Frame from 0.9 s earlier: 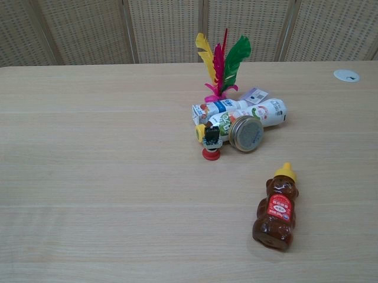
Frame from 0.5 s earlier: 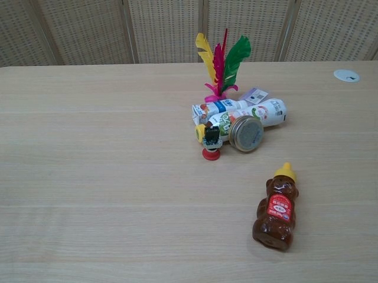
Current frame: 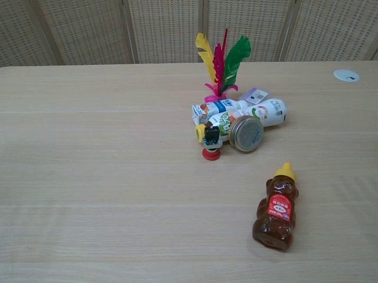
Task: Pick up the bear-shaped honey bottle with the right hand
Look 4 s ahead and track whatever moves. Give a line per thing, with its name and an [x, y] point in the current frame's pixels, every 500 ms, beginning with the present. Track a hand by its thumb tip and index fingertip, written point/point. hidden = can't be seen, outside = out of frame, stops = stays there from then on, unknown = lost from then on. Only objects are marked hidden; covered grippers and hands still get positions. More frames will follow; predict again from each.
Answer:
bear-shaped honey bottle: [277, 211] [277, 211] [277, 211] [277, 211] [277, 211] [278, 210] [291, 178] [293, 89] [294, 35]
right robot hand: outside [371, 202]/[305, 142] [350, 215]/[283, 159] [321, 235]/[255, 185] [311, 251]/[243, 206] [294, 244]/[253, 220] [301, 210]/[265, 186] [295, 120]/[264, 93] [292, 66]/[264, 37]

